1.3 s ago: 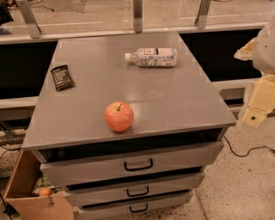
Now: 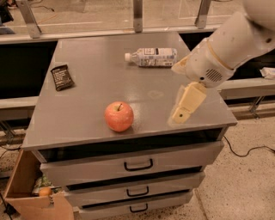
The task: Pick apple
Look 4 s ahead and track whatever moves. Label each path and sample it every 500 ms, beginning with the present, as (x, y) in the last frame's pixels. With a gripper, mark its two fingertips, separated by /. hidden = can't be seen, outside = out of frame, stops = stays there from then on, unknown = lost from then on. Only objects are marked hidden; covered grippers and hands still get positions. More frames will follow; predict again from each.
red apple: (119, 116) (119, 116) (119, 116) (119, 116) (119, 116) (118, 116) (118, 116) (135, 99) (162, 78)
robot gripper: (172, 69)/(172, 124) (153, 78)/(153, 131) (137, 85)/(136, 138) (126, 90)/(124, 142) (118, 98)/(114, 145) (115, 101)/(112, 137) (113, 103)/(110, 129) (130, 86)/(128, 112) (158, 65)/(153, 91)

